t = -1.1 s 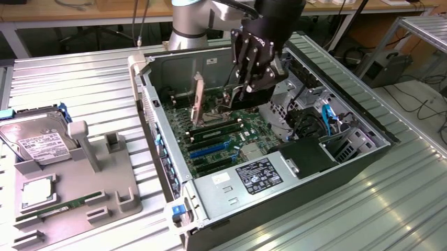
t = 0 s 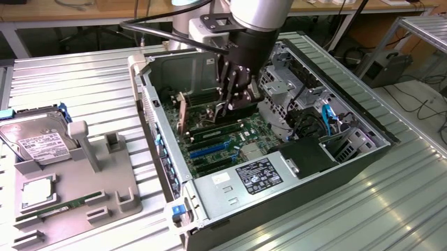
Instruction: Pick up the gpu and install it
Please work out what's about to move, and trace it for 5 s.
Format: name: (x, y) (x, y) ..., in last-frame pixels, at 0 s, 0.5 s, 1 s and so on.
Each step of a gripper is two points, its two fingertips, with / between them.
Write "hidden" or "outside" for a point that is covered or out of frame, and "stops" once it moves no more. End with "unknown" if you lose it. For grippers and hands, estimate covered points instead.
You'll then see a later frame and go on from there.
graphics card: (220, 114) (218, 117) (216, 121) (213, 125) (211, 129) (209, 133) (207, 137) stops
gripper: (223, 108)/(227, 114) (221, 112)/(224, 118) (220, 116)/(223, 122) (218, 119)/(221, 125) (216, 123)/(219, 129) (214, 126)/(217, 132) (213, 129)/(216, 135) stops

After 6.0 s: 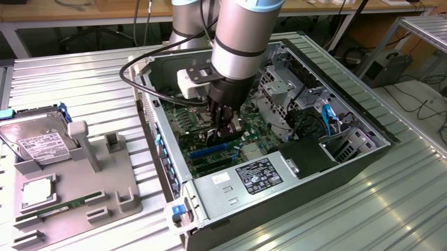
gripper: (215, 132)/(218, 138) (213, 134)/(216, 140) (212, 136)/(215, 142) (212, 137)/(215, 143) (211, 138)/(214, 144) (211, 139)/(214, 145) (210, 140)/(213, 145) (209, 137)/(214, 148) (210, 130)/(216, 141) (212, 126)/(216, 134) (210, 131)/(210, 131)

